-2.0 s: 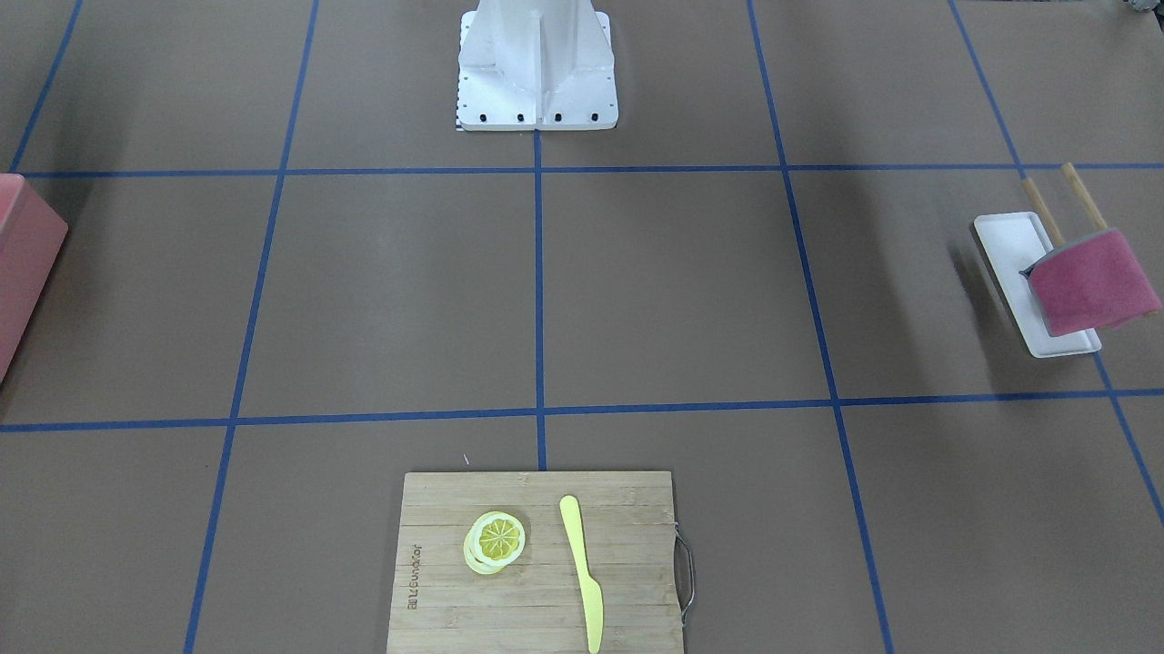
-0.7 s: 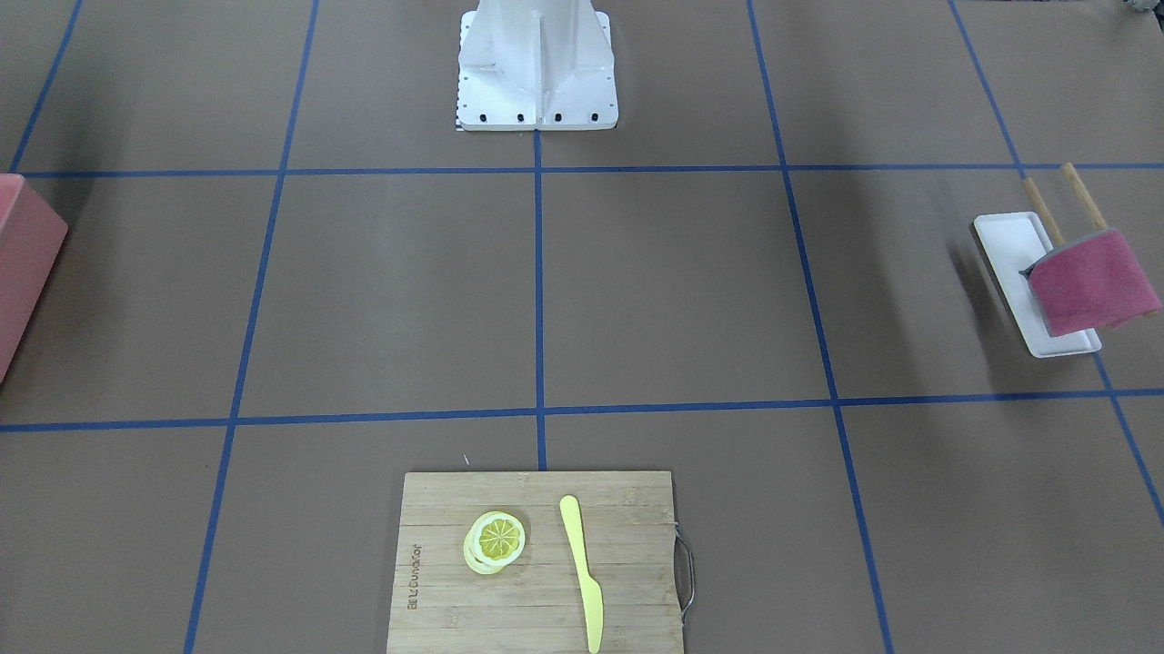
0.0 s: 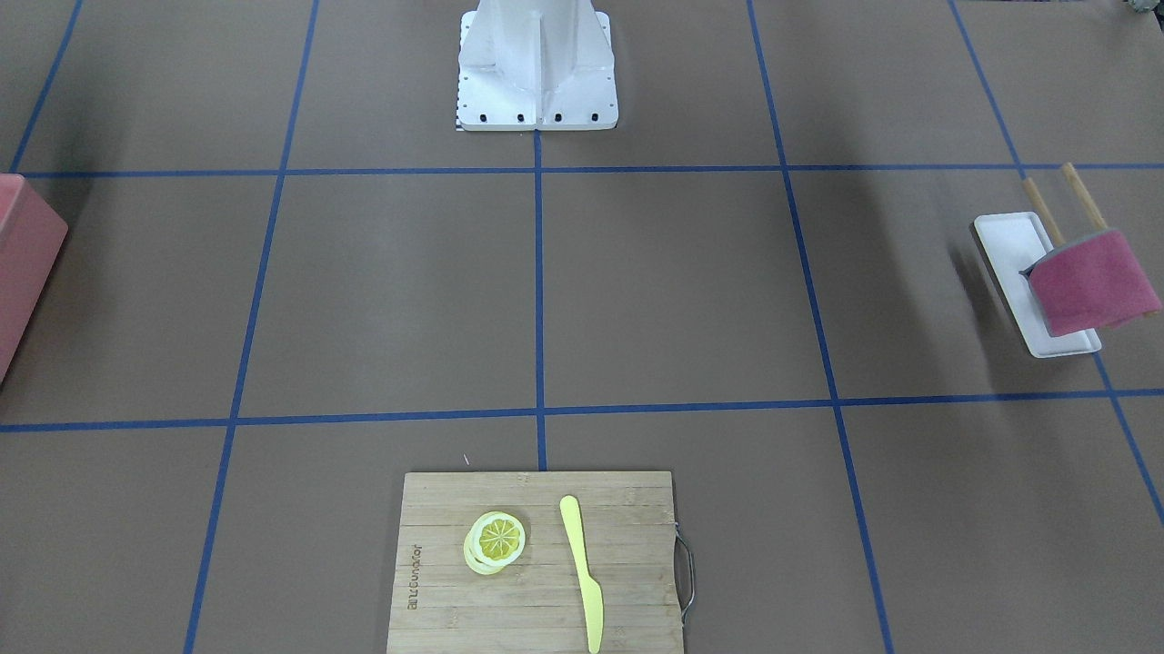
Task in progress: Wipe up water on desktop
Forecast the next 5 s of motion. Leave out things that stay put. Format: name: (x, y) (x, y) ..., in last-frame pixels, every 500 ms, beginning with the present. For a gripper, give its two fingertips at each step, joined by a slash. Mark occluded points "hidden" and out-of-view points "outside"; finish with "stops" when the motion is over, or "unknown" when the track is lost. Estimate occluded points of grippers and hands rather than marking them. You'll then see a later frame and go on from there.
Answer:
pink cloth: (1093, 283) (1093, 283) (1093, 283) (1093, 284) (1094, 285) (1095, 287) (1093, 302) (1090, 327) (1032, 347) (859, 357) (716, 343)
robot's left gripper: outside outside/(1138, 245) (1161, 263)/(1122, 253) (1142, 266)/(1115, 258) (1128, 264)/(1123, 263) (1124, 263)/(1123, 263) (1126, 277)/(1125, 277) (1147, 304)/(1146, 303) (1084, 308)/(1083, 308) (884, 327)/(883, 327) (698, 322)/(697, 322)
robot's right gripper: outside outside outside outside outside outside outside outside outside (108, 249)/(21, 296) (304, 263)/(226, 310)

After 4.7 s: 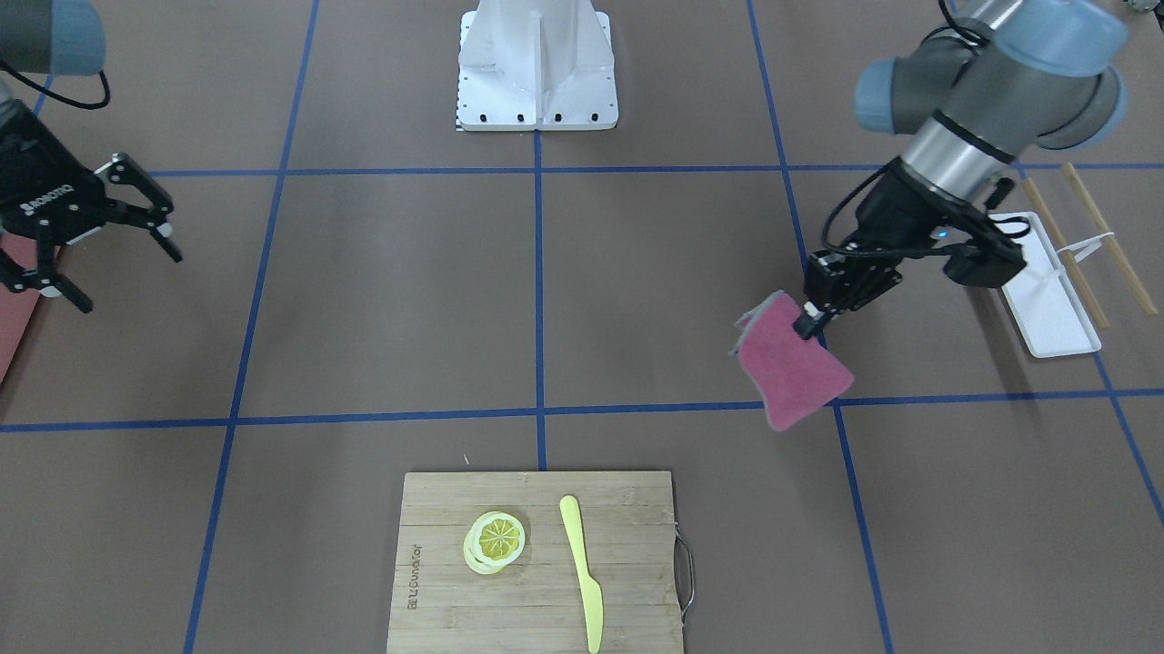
pink cloth: (793, 362) (669, 331) (545, 301) (519, 278) (493, 255) (494, 245) (502, 242) (500, 243) (489, 252) (461, 269) (411, 297)
robot's left gripper: (802, 330)/(801, 330) (644, 309)/(643, 309) (549, 267)/(548, 267) (506, 235)/(505, 235) (492, 208)/(491, 208) (510, 202)/(508, 201) (514, 201)/(513, 200) (513, 201)/(512, 200) (519, 204)/(518, 203) (579, 215)/(533, 202) (680, 245)/(619, 228)
robot's right gripper: (181, 261)/(96, 307) (372, 257)/(298, 302) (462, 239)/(398, 276) (479, 237)/(422, 267) (471, 249)/(438, 267) (469, 250)/(437, 267) (464, 255)/(451, 262) (458, 258)/(455, 259) (453, 259)/(451, 260) (444, 264)/(443, 265) (413, 279)/(411, 280)

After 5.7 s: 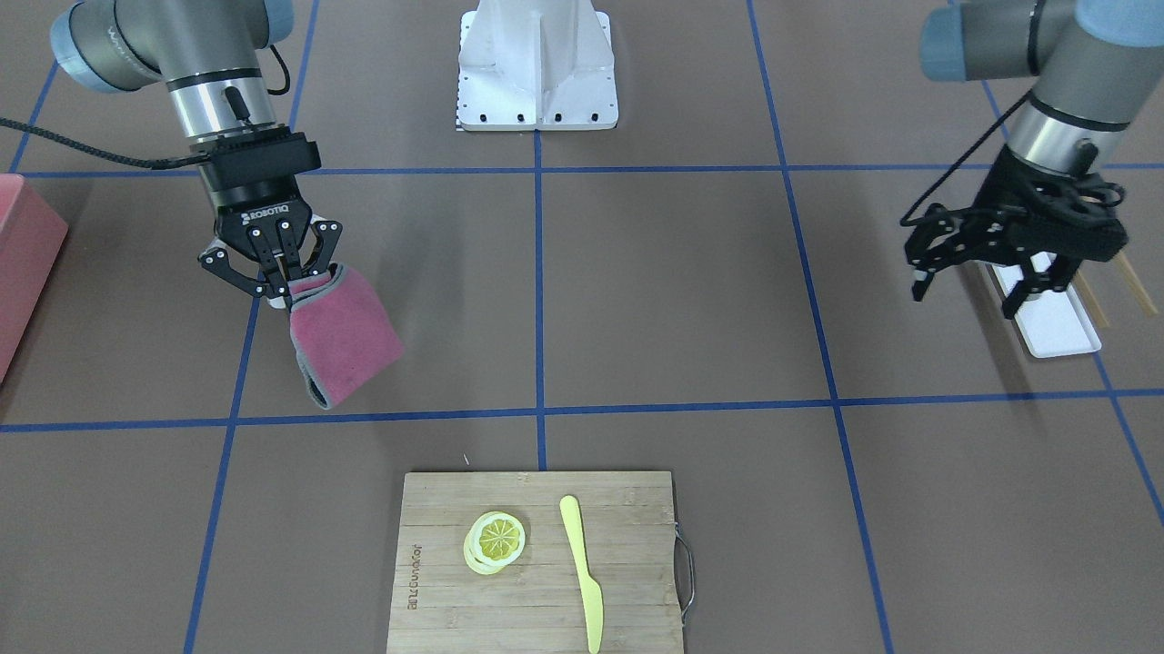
pink cloth: (344, 336) (268, 323) (236, 311) (307, 298) (400, 295) (475, 292) (443, 281) (391, 268) (315, 254) (267, 246) (342, 257)
robot's left gripper: (987, 310)/(905, 294) outside outside outside outside outside outside stops
robot's right gripper: (307, 327)/(305, 328) (208, 329)/(206, 330) (193, 291)/(191, 291) (298, 285)/(296, 285) (396, 282)/(394, 283) (486, 272)/(485, 272) (450, 266)/(449, 266) (337, 243)/(335, 243) (225, 223)/(223, 223) (235, 208)/(233, 208) (350, 234)/(349, 233)

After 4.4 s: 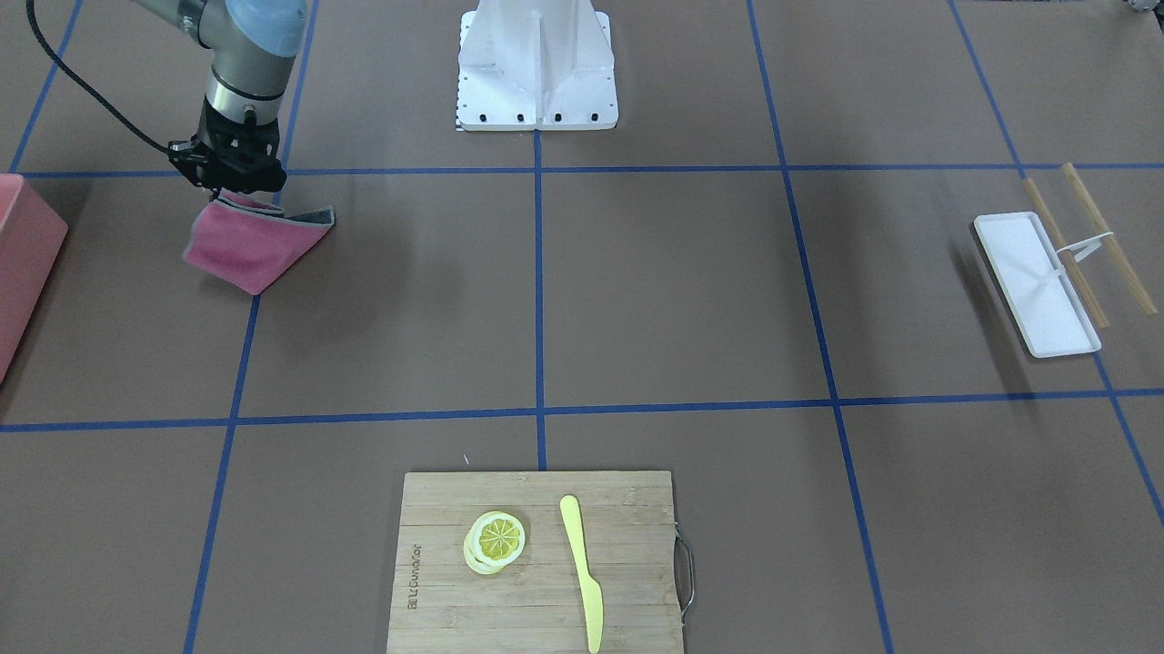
pink cloth: (253, 243) (330, 255) (382, 271) (430, 289) (478, 306) (407, 321) (293, 335) (215, 348) (309, 352) (397, 354) (457, 340)
robot's right gripper: (217, 209)/(215, 209) (332, 228)/(330, 228) (420, 257)/(419, 257) (510, 280)/(509, 280) (498, 297)/(496, 297) (382, 332)/(380, 332) (239, 338)/(237, 339) (149, 327)/(147, 327) (273, 361)/(271, 361) (426, 330)/(424, 330) (537, 308)/(536, 308)

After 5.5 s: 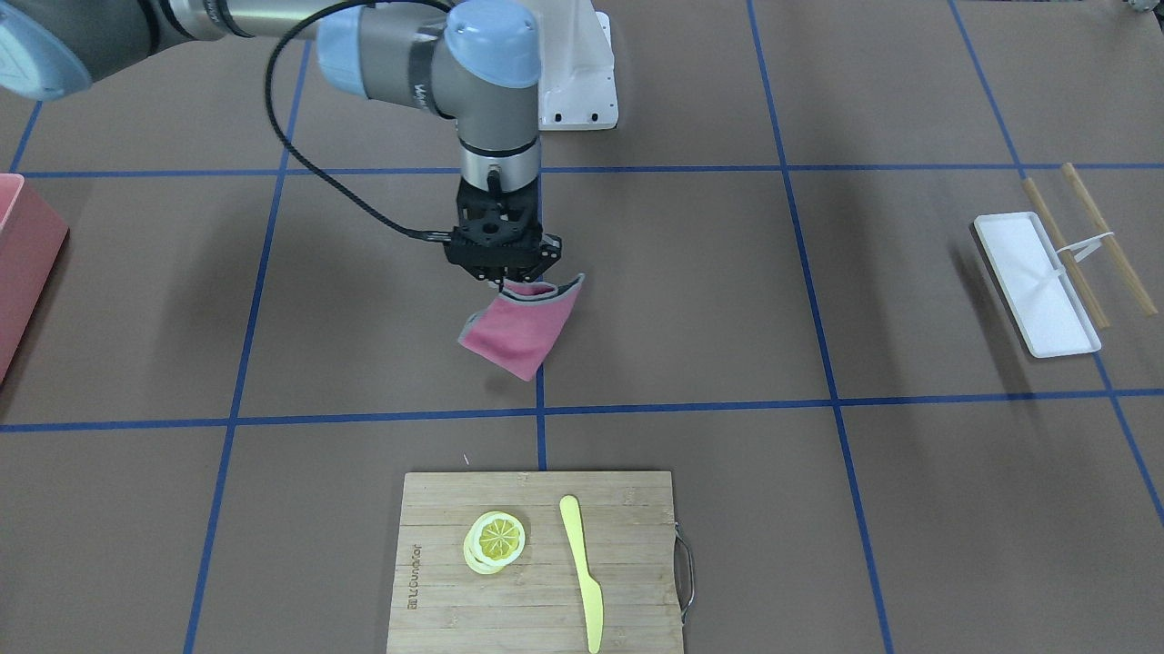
pink cloth: (522, 325) (342, 302) (167, 261) (24, 214) hidden hidden hidden hidden hidden hidden hidden
robot's right gripper: (512, 300)/(511, 300) (327, 275)/(325, 275) (133, 238)/(131, 238) outside outside outside outside outside outside outside outside

